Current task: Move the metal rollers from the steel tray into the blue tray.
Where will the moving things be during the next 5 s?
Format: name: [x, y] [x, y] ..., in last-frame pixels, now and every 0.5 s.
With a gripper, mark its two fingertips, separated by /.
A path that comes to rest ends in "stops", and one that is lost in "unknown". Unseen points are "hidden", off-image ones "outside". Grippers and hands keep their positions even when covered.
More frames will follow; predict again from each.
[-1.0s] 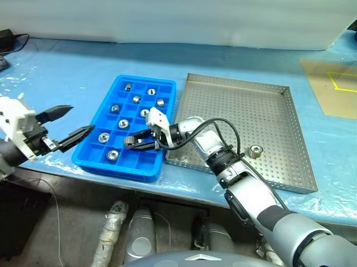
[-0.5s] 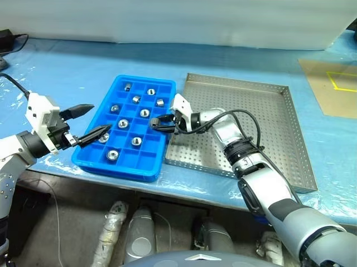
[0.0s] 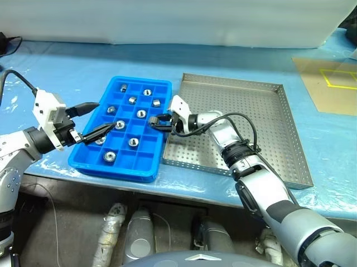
metal roller: [153, 121] [155, 132] hidden hidden hidden hidden hidden [152, 132] hidden [160, 131] [147, 134]
metal roller: hidden hidden [245, 146] [231, 140] [233, 140] [214, 140] [183, 142] [152, 146] [146, 156] [152, 161] [140, 163]
left gripper: [100, 104]/[117, 123] [107, 102]/[123, 122] [163, 104]/[171, 125] [186, 111]/[190, 132] [181, 111]/[186, 132] [164, 113]/[172, 134] [140, 115]/[150, 137] [115, 119]/[129, 142] [110, 124]/[126, 146] [124, 113]/[138, 135] [151, 103]/[163, 121]
right gripper: [152, 117]/[151, 126] [161, 108]/[154, 129] [214, 110]/[203, 130] [237, 125]/[222, 142] [234, 131]/[224, 144] [213, 134]/[206, 146] [180, 136]/[176, 149] [149, 139]/[148, 154] [139, 151]/[141, 165] [150, 123]/[148, 144] [198, 109]/[185, 123]

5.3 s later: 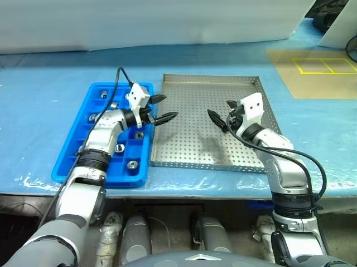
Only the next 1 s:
left gripper: [167, 97]/[178, 113] [167, 99]/[178, 114] [160, 98]/[173, 113]
right gripper: [226, 101]/[208, 110] [227, 94]/[207, 103] [223, 94]/[204, 103]

